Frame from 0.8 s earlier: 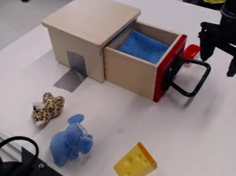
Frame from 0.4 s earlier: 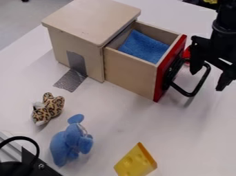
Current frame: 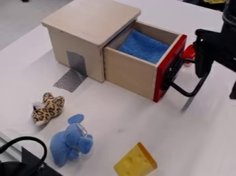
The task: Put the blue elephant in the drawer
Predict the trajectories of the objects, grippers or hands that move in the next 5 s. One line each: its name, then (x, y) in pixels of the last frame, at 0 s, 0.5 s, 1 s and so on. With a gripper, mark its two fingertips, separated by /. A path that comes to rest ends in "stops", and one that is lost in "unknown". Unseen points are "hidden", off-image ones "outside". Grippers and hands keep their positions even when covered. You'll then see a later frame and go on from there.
blue plush elephant: (70, 141) (70, 141) (70, 141) (70, 142) (71, 147) (68, 150) (78, 149) (94, 118) (121, 58) (143, 35) (152, 45)
black robot gripper: (200, 78)/(232, 98) (145, 100)/(174, 123) (89, 123)/(116, 147) (65, 126)/(89, 151) (74, 133)/(98, 159) (83, 137)/(92, 149) (80, 129)/(87, 137) (93, 93)/(99, 99) (122, 34)/(128, 39) (143, 13)/(149, 17) (148, 25)/(156, 29)

